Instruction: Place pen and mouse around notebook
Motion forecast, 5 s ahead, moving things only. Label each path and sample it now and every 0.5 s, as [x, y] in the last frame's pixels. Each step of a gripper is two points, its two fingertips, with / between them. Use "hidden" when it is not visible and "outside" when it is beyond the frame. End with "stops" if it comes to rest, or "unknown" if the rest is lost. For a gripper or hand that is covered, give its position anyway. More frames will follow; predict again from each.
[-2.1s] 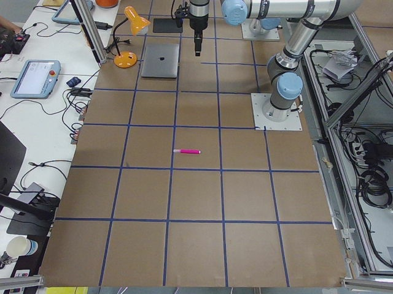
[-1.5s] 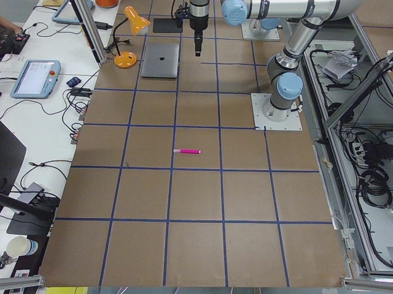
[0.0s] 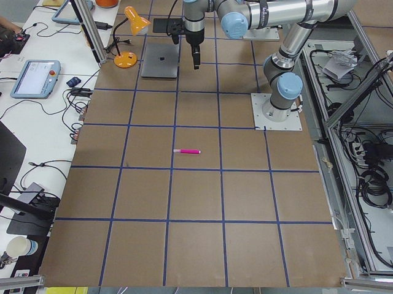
pink pen: [187, 151] [187, 151] [187, 151] [187, 151] [187, 151] [187, 151] [187, 151] [187, 151] [187, 151] [184, 151] [180, 141]
white computer mouse: hidden hidden [196, 6] hidden hidden hidden hidden [165, 21] [165, 22] stops
right gripper: [196, 69]/[196, 63] [195, 97]/[195, 91] [194, 125]/[194, 119] [190, 139]/[190, 133] [186, 149]/[186, 143] [183, 156]/[183, 150] [183, 156]/[183, 150] [183, 155]/[183, 151] [183, 154]/[183, 151] [181, 154]/[181, 150] [178, 143]/[178, 141]
left gripper: outside outside [196, 9]/[196, 4] outside outside outside [172, 8]/[172, 5] [167, 20]/[167, 15] [166, 25]/[166, 20] stops

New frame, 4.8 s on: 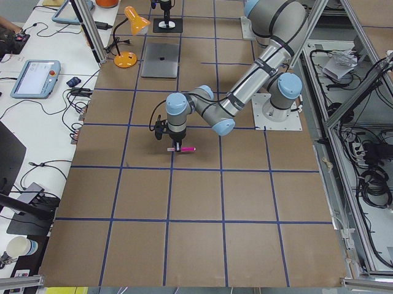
pink pen: [181, 149] [179, 128] [177, 107] [176, 86] [181, 71] [188, 65] [191, 61] stops
right gripper: [178, 152]/[178, 149] [178, 130]/[177, 128] [177, 109]/[176, 107] [177, 87]/[174, 86] [182, 73]/[180, 72] [189, 67]/[186, 66] [193, 63]/[190, 63] [193, 63]/[190, 62] [194, 63]/[189, 62] [195, 62]/[190, 61] [191, 66]/[189, 63]

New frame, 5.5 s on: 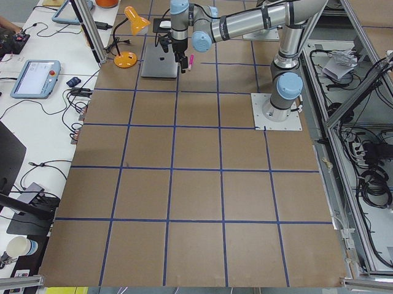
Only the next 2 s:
right gripper: [183, 72]/[186, 67] [187, 67]/[189, 62] [191, 65]/[192, 60] [194, 63]/[195, 58] [197, 60]/[197, 55]

